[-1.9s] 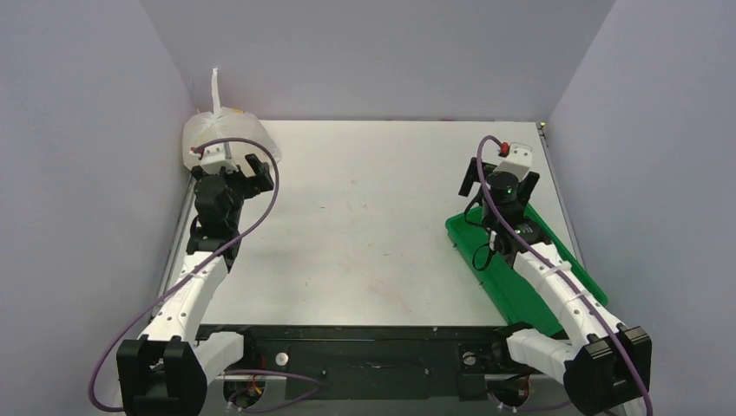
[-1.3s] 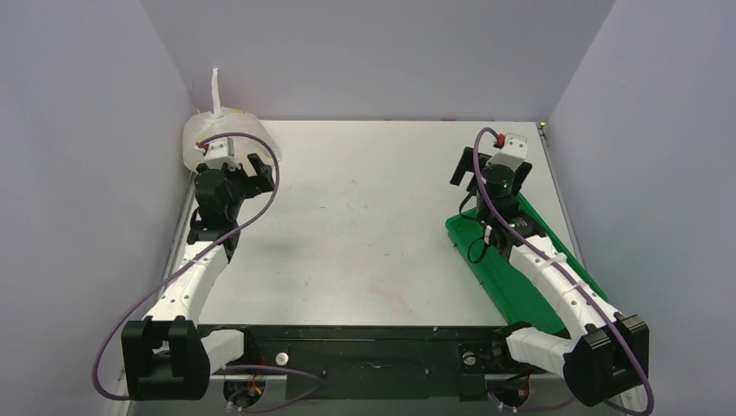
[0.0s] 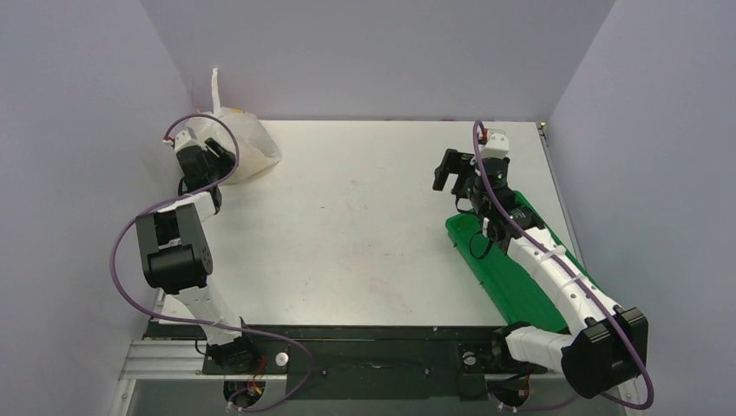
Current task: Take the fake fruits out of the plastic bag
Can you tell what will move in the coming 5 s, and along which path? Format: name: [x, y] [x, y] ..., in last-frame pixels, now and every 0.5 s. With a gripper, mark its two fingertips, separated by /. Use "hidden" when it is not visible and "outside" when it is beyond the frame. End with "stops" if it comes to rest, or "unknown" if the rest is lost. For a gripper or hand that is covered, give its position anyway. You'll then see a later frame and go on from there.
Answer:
white plastic bag: [230, 144] [233, 149] [245, 175] [263, 219] [266, 224] stops
robot's left gripper: [217, 164]/[231, 153] [222, 158]/[224, 157] [252, 198]/[254, 197] [260, 234]/[261, 233] [243, 247]/[258, 238] [219, 235]/[251, 219] [232, 222]/[245, 217] [240, 219]/[242, 219] [231, 222]/[247, 216] [244, 222]/[246, 221] [250, 218]/[252, 218]
robot's right gripper: [435, 171]/[471, 175] [428, 173]/[465, 175] [425, 176]/[461, 177] [415, 179]/[450, 177] [384, 200]/[417, 191] [327, 218]/[358, 206] [284, 217]/[310, 208] [260, 208]/[285, 201] [257, 223]/[280, 217] [255, 217]/[283, 210] [262, 219]/[279, 214]

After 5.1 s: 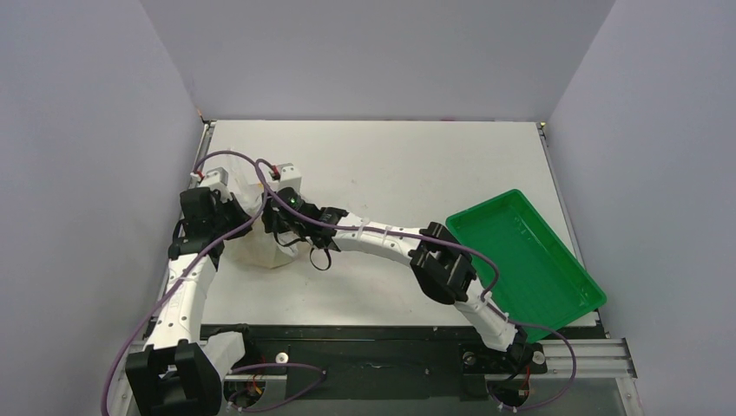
white plastic bag: [267, 223] [276, 223] [279, 224] [281, 226] [283, 228] stops
robot's left gripper: [250, 218]/[252, 218] [244, 220]/[246, 219] [231, 217]/[233, 216] [233, 206]/[248, 203] [256, 200]/[276, 199] [252, 209]/[254, 209] [255, 203]/[257, 203] [258, 201]/[260, 200] [262, 200]/[264, 200] [256, 200]/[258, 200] [246, 200]/[248, 200]
robot's right gripper: [264, 218]/[277, 215] [289, 212]/[291, 212] [318, 214]/[319, 214] [319, 215]/[320, 215] [318, 219]/[319, 219] [328, 215]/[329, 215] [328, 215]/[340, 214] [291, 216]/[313, 223] [290, 220]/[305, 231] [297, 220]/[298, 221] [314, 194]/[314, 195]

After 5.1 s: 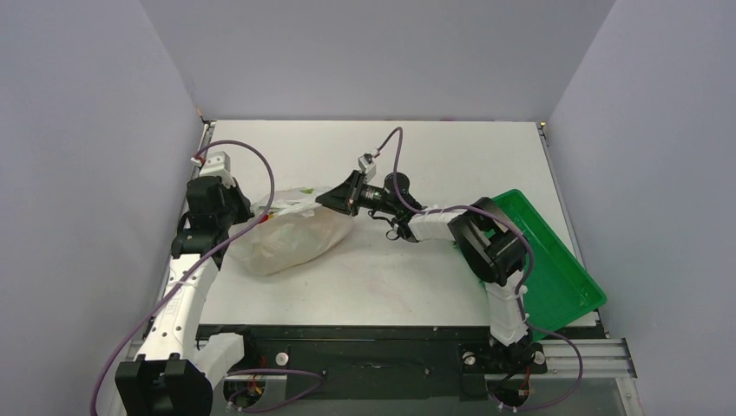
red round fruit: [269, 219] [280, 216] [290, 213] [293, 213] [293, 213] [286, 214] [273, 216] [277, 216] stops
robot's left gripper: [245, 200]/[247, 200] [250, 202]/[261, 201] [258, 205]/[277, 202] [270, 235]/[279, 217] [279, 224]/[284, 206] [263, 211]/[263, 210] [260, 221]/[261, 220] [269, 228]/[269, 227] [280, 233]/[281, 232] [277, 232]/[278, 231] [270, 239]/[279, 233]
robot's right gripper: [317, 200]/[317, 201] [318, 201]/[318, 202] [317, 195]/[317, 197] [317, 193]/[317, 194] [315, 196]/[315, 197] [315, 199]/[315, 200] [325, 212]/[334, 217] [300, 237]/[321, 238] [298, 231]/[321, 235] [289, 228]/[294, 229] [303, 231]/[312, 230]

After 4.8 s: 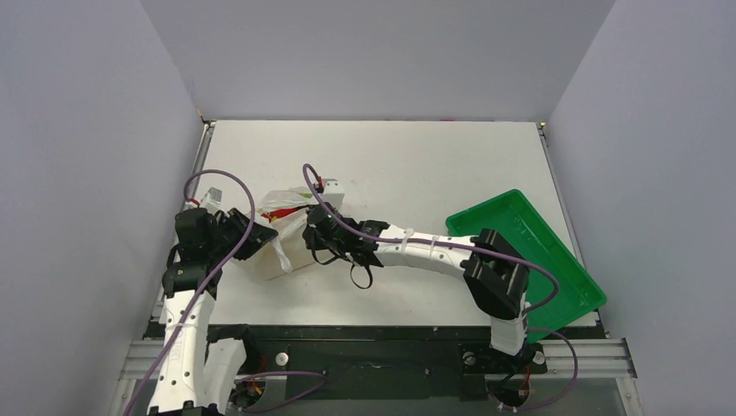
robot's left gripper: [272, 234]/[275, 231] [277, 248]/[288, 240] [288, 251]/[295, 247] [285, 244]/[286, 243] [267, 243]/[269, 242] [230, 233]/[232, 232] [217, 238]/[219, 237] [212, 240]/[214, 239] [229, 246]/[231, 245] [234, 245]/[237, 244] [230, 246]/[250, 241]
robot's right gripper: [304, 235]/[306, 234] [297, 229]/[317, 230] [297, 222]/[317, 228] [287, 223]/[305, 229] [311, 235]/[313, 235] [352, 161]/[354, 160] [331, 158]/[333, 156] [327, 137]/[332, 130] [326, 146]/[352, 124] [318, 167]/[362, 151] [281, 207]/[315, 212]

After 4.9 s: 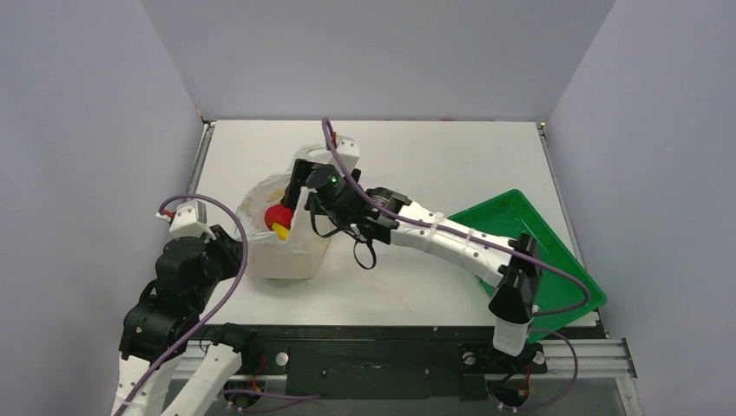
white plastic bag: [287, 218] [287, 218] [286, 218] [285, 218] [286, 222] [295, 229] [299, 233] [294, 232] [289, 231] [288, 231] [301, 229]
yellow banana: [285, 236] [285, 236] [285, 236] [285, 236] [286, 233] [292, 235] [295, 237] [293, 237] [291, 237] [296, 239] [304, 242]
robot's left gripper: [235, 245]/[245, 242] [207, 210]/[242, 206] [233, 171]/[270, 179] [251, 189]/[280, 197] [246, 196]/[249, 196] [237, 194]/[239, 194] [239, 196]/[263, 195] [237, 240]/[259, 230] [251, 247]/[265, 229] [261, 244]/[263, 242] [276, 277]/[278, 275]
robot's right gripper: [287, 192]/[325, 196] [287, 216]/[312, 219] [294, 214]/[315, 217] [300, 210]/[317, 213] [317, 215]/[319, 216] [371, 246]/[373, 246] [344, 239]/[367, 233] [310, 233]/[332, 211] [288, 251]/[308, 224] [308, 213]/[310, 211] [337, 142]/[339, 141]

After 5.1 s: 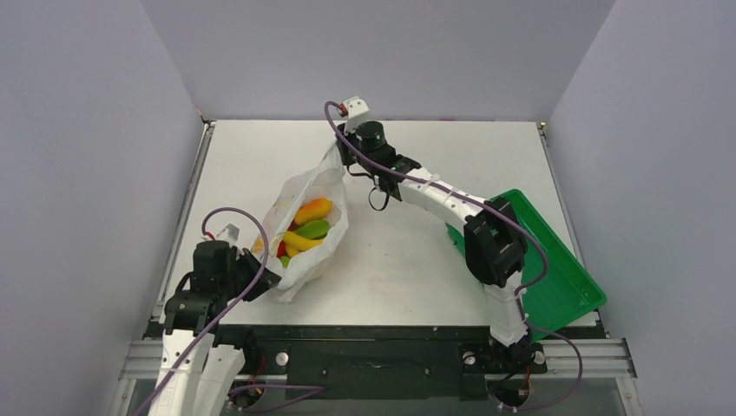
white plastic bag: [302, 229] [308, 229] [312, 229] [313, 230] [314, 239] stops
yellow banana: [305, 242] [309, 243] [312, 244] [311, 246] [314, 249] [316, 244] [315, 242] [315, 242] [313, 236] [326, 228] [394, 226]
slim yellow banana: [294, 253] [297, 255] [299, 258] [301, 258] [304, 264] [305, 264] [304, 261] stops
robot's left gripper: [279, 279]/[281, 278] [291, 278]/[293, 277] [291, 279]/[293, 278] [291, 278]/[293, 278] [293, 284]/[294, 283] [290, 289]/[292, 288] [287, 289]/[289, 288] [287, 289]/[288, 289] [285, 288]/[287, 287] [287, 284]/[289, 284] [287, 281]/[289, 280]
robot's right gripper: [336, 144]/[339, 143] [346, 184]/[374, 176] [336, 228]/[361, 217] [305, 242]/[313, 238] [313, 271]/[323, 266] [311, 253]/[329, 238] [290, 259]/[305, 237] [293, 246]/[299, 239] [296, 236]/[302, 229] [286, 216]/[291, 211] [383, 193]/[391, 189]

